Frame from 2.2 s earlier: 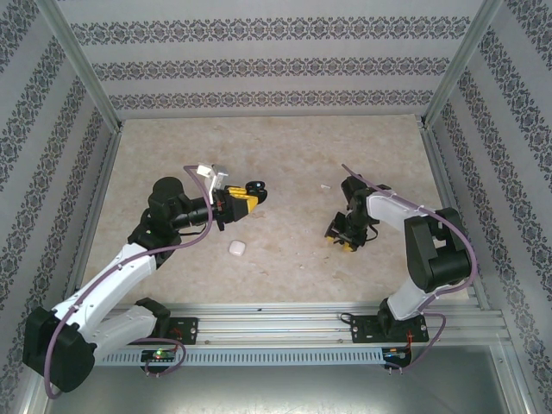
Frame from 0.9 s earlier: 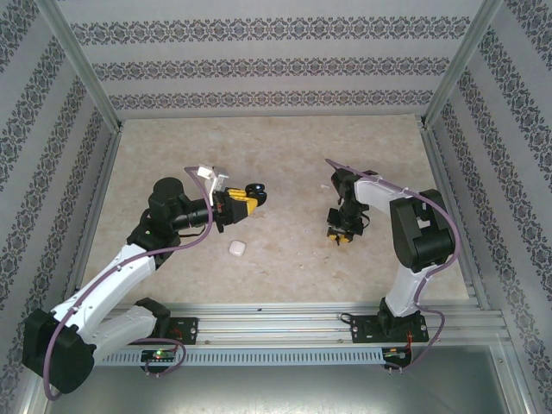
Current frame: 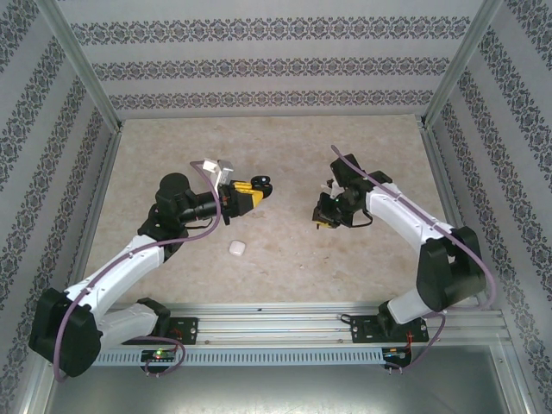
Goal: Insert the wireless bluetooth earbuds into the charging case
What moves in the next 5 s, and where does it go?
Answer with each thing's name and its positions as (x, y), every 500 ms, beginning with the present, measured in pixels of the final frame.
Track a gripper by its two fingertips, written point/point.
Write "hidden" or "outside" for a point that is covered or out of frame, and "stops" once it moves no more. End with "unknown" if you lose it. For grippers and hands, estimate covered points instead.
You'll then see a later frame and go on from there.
black round charging case: (261, 186) (260, 173) (260, 185) (259, 186) (259, 187) (259, 188) (259, 189) stops
black earbud: (318, 225) (304, 191) (300, 185) hidden hidden hidden hidden hidden hidden hidden hidden
robot's left gripper: (260, 191)/(261, 192) (259, 179)/(259, 180) (258, 190)/(259, 192) (259, 192)/(260, 194) (257, 193)/(258, 195) (257, 193)/(258, 195) (257, 193)/(258, 195) (257, 195)/(258, 197) stops
robot's right gripper: (316, 221)/(318, 222) (303, 188)/(304, 189) (300, 181)/(301, 182) (275, 179)/(275, 179) (264, 180)/(265, 180) (262, 182)/(263, 182) (260, 186)/(262, 186) (259, 187)/(264, 187) (260, 187)/(269, 187) (268, 175)/(280, 176) (266, 174)/(275, 179)

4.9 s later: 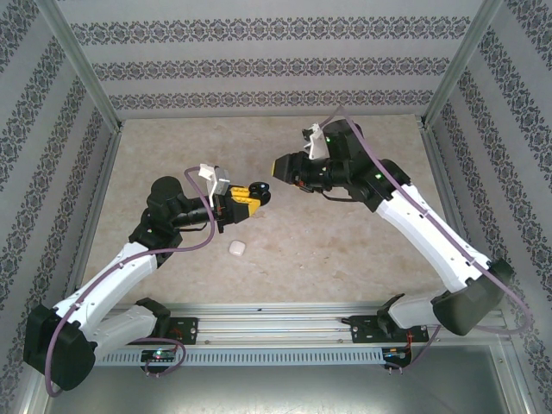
robot's left gripper: (258, 198)/(258, 200) (259, 197)/(260, 199) (259, 195)/(260, 196) (256, 190)/(257, 191) (256, 187)/(258, 187) (260, 191)/(261, 191) (240, 193)/(254, 192) (214, 207)/(230, 208) (209, 246)/(228, 247) (225, 245)/(245, 251) (228, 246)/(242, 251)
robot's right gripper: (271, 172)/(281, 177) (256, 178)/(263, 184) (258, 179)/(264, 183) (293, 164)/(299, 167) (301, 196)/(310, 201) (296, 207)/(305, 212) (286, 218)/(297, 223) (288, 226)/(299, 230) (278, 241)/(291, 243) (287, 244)/(300, 247) (305, 238)/(318, 243)

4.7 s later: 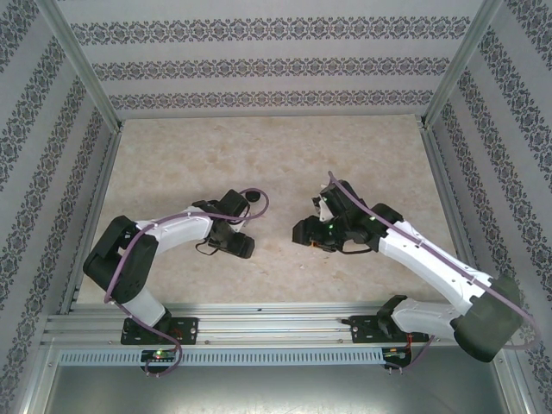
white charging case: hidden hidden hidden (288, 233) (296, 232) (299, 228) (300, 225) (303, 205) (303, 174) (299, 154) (297, 152)
robot's left gripper: (227, 245)/(246, 252) (231, 246)/(242, 251) (260, 243)/(267, 250) (285, 233)/(290, 240) (294, 232)/(298, 240) (301, 227)/(305, 235) (301, 228)/(305, 238) (275, 191)/(291, 212) (274, 173)/(289, 176) (280, 161)/(286, 158) (285, 154)/(290, 152)
robot's right gripper: (294, 239)/(307, 243) (308, 237)/(320, 243) (299, 231)/(310, 240) (292, 217)/(300, 224) (296, 224)/(305, 233) (298, 225)/(307, 233) (301, 231)/(303, 233) (306, 209)/(308, 211) (302, 167)/(303, 169) (300, 151)/(300, 154) (298, 149)/(298, 151)

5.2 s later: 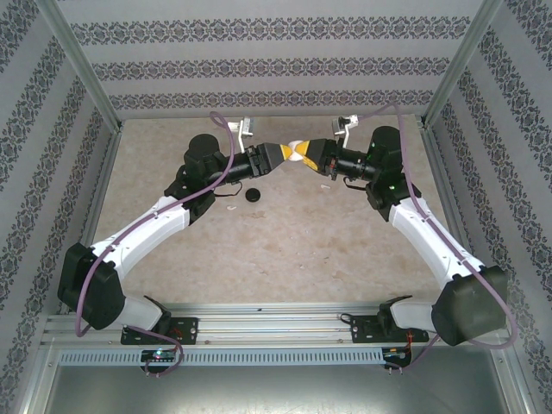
white charging case: (296, 151) (292, 147) (291, 144) (293, 153) (296, 157) (297, 157) (298, 158) (294, 172) (291, 181) (291, 183) (282, 181)
robot's left gripper: (285, 153)/(290, 151) (288, 150)/(290, 149) (287, 147)/(288, 146) (286, 152)/(287, 152) (290, 159)/(290, 159) (294, 158)/(296, 157) (297, 159)/(297, 159) (293, 172)/(293, 173) (289, 182)/(289, 183) (289, 186)/(289, 187) (283, 186)/(283, 188)
robot's right gripper: (297, 150)/(298, 152) (291, 147)/(292, 149) (291, 143)/(291, 146) (293, 142)/(294, 149) (294, 148)/(295, 150) (297, 147)/(298, 149) (298, 147)/(298, 149) (299, 161)/(302, 163) (290, 182)/(294, 178) (297, 173)/(300, 171) (299, 167)/(304, 168)

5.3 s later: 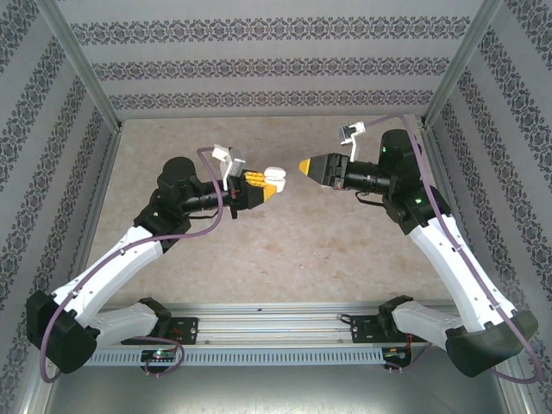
white charging case: (274, 179) (252, 189) (238, 204) (226, 217) (225, 221) (226, 221) (227, 221) (229, 221) stops
robot's left gripper: (272, 183)/(273, 184) (250, 193)/(250, 194) (234, 210)/(235, 211) (225, 222)/(226, 223) (225, 225)/(226, 226) (226, 225)/(227, 226) (227, 224)/(228, 226) stops
robot's right gripper: (300, 166)/(306, 168) (279, 185)/(289, 189) (228, 186)/(239, 186) (218, 200)/(228, 196) (221, 210)/(230, 205) (222, 212)/(231, 206) (222, 211)/(231, 206) (223, 210)/(232, 204) (223, 208)/(232, 202) (222, 205)/(230, 199) (225, 198)/(233, 192)

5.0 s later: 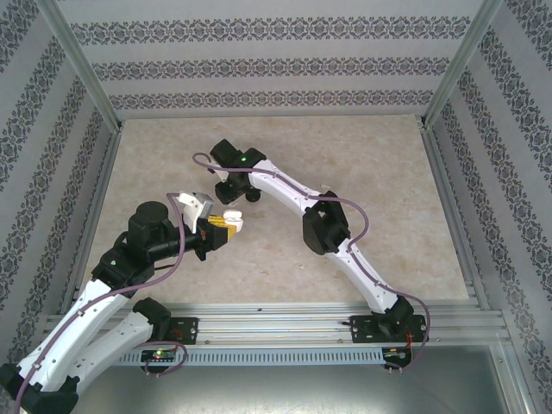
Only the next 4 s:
white charging case: (232, 222) (233, 222) (231, 222) (237, 219) (248, 219) (263, 221) (276, 223) (279, 227) (277, 227)
white earbud: (232, 204) hidden hidden hidden hidden hidden (323, 247) stops
robot's left gripper: (231, 225)/(232, 226) (232, 225)/(233, 226) (231, 226)/(232, 227) (233, 225)/(234, 226) (251, 221)/(252, 222) (271, 227)/(272, 228) (274, 226)/(275, 227) (277, 230)/(278, 231) (275, 230)/(276, 231)
robot's right gripper: (225, 198)/(233, 192) (228, 206)/(236, 201) (232, 207)/(235, 205) (248, 221)/(252, 219) (317, 241)/(321, 242) (321, 239)/(334, 244) (322, 238)/(336, 239) (314, 242)/(327, 242) (316, 245)/(326, 244)

